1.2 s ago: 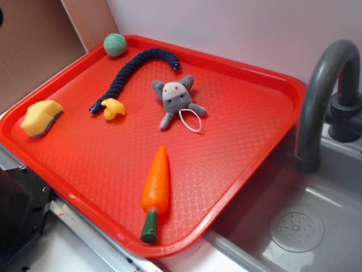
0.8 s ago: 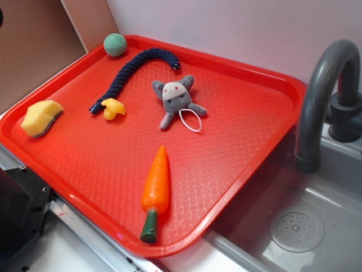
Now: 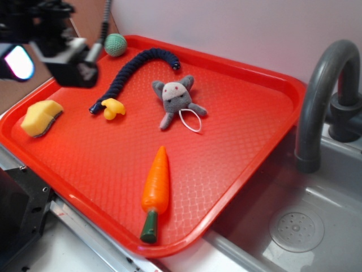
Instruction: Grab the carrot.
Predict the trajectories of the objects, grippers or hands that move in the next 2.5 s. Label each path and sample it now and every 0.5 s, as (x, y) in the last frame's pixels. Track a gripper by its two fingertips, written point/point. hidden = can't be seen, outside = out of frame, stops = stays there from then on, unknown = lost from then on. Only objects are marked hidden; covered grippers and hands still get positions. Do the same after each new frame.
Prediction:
robot's right gripper: (30, 84)/(78, 89) (88, 126)/(140, 129) (117, 177)/(169, 184) (117, 219)/(168, 226) (132, 232)/(177, 238) (134, 232)/(168, 240)

